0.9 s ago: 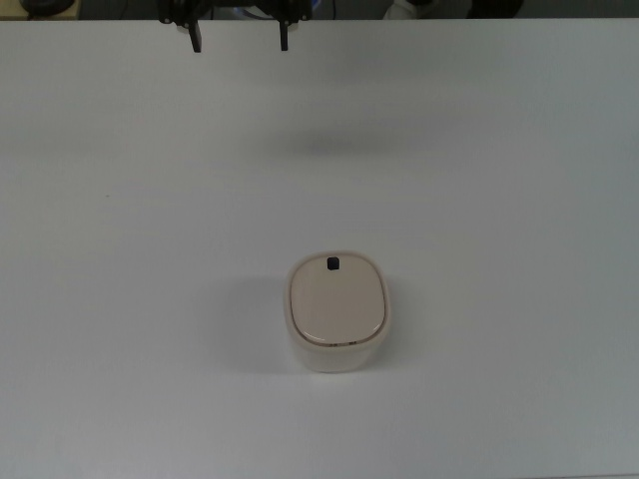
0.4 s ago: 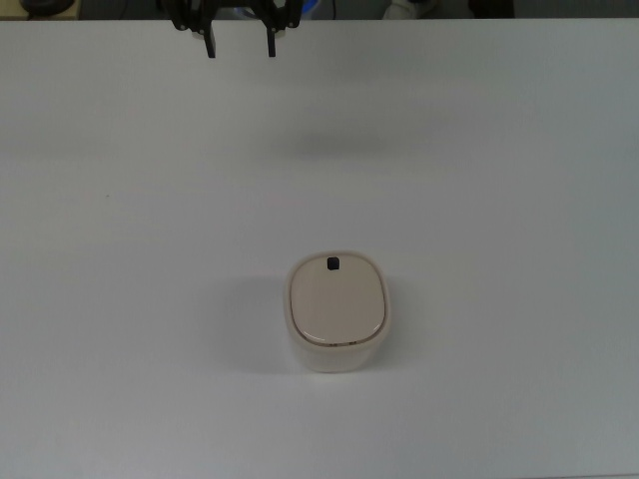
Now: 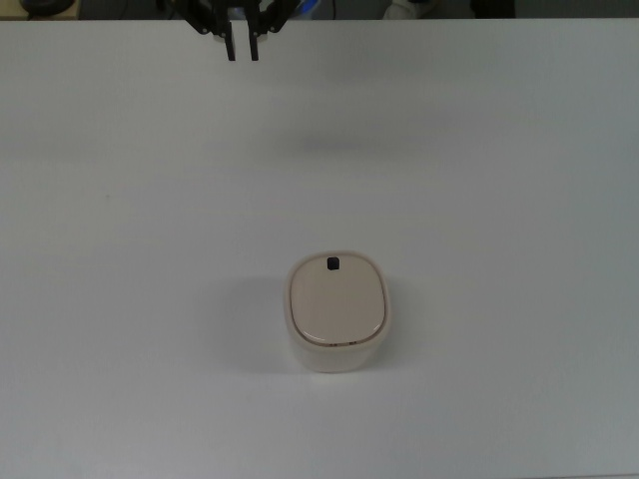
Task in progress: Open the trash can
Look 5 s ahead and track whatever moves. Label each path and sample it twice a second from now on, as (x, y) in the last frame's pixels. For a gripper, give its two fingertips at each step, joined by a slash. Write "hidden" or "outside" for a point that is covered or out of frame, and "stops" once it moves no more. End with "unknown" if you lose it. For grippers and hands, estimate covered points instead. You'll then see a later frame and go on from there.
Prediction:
beige trash can lid: (337, 299) (337, 299) (337, 299) (337, 299) (337, 299) (337, 299) (337, 299) (342, 313) (344, 319) stops
gripper: (233, 56)/(255, 56) (245, 57)/(246, 57) (270, 126)/(271, 126) (311, 210)/(312, 210) (330, 262)/(330, 261) (350, 272)/(351, 272) (350, 275)/(351, 275) (339, 231)/(339, 231) (287, 139)/(288, 139) (258, 67)/(258, 67) (244, 63)/(255, 63)

